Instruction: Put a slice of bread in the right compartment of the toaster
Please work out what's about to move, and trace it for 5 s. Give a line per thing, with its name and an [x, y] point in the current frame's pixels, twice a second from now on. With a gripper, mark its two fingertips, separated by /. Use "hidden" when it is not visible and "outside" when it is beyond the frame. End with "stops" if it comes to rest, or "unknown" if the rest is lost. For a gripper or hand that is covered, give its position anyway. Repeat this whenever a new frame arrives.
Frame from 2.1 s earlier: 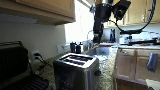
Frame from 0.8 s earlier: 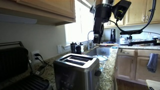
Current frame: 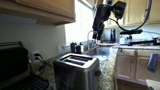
gripper: [98, 40]/[95, 39] [98, 41]/[94, 40] [98, 42]/[94, 42] [99, 45]/[94, 45] [100, 47]/[95, 48] [101, 49]/[96, 50] [102, 51]/[97, 53] [102, 53]/[98, 55] [103, 54]/[98, 56] [103, 56]/[99, 58] [100, 56]/[97, 58]

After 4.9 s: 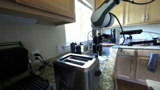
gripper: [100, 56]/[97, 58] [100, 57]/[97, 59] [102, 57]/[100, 59] [101, 58]/[100, 60] [101, 59]/[100, 61] [101, 61]/[100, 63] [100, 61]/[99, 63] [99, 62]/[98, 64] [99, 63]/[97, 66] stops

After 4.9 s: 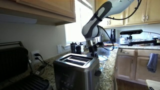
slice of bread: hidden hidden hidden hidden hidden hidden hidden [89, 56] [90, 52] [89, 50] [88, 48]
gripper: [99, 63]/[97, 65] [98, 63]/[97, 66] [98, 64]/[97, 66] [98, 66]/[97, 67] [98, 66]/[97, 67] [95, 63]/[95, 64] [93, 58]/[93, 58] [93, 55]/[93, 55] [94, 51]/[94, 51] [94, 48]/[94, 48] [92, 47]/[92, 47]

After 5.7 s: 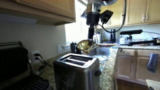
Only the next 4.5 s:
slice of bread: [86, 46] [88, 49] [89, 49] [88, 49] [88, 48] [86, 49] [84, 52] [83, 57] hidden hidden
gripper: [90, 45]/[90, 46] [94, 48]/[94, 49] [96, 49]/[96, 50] [95, 48]/[95, 49] [93, 47]/[93, 47] [91, 49]/[91, 49] [89, 51]/[88, 51] [88, 51]/[87, 52] [89, 49]/[85, 50] [89, 44]/[84, 44]

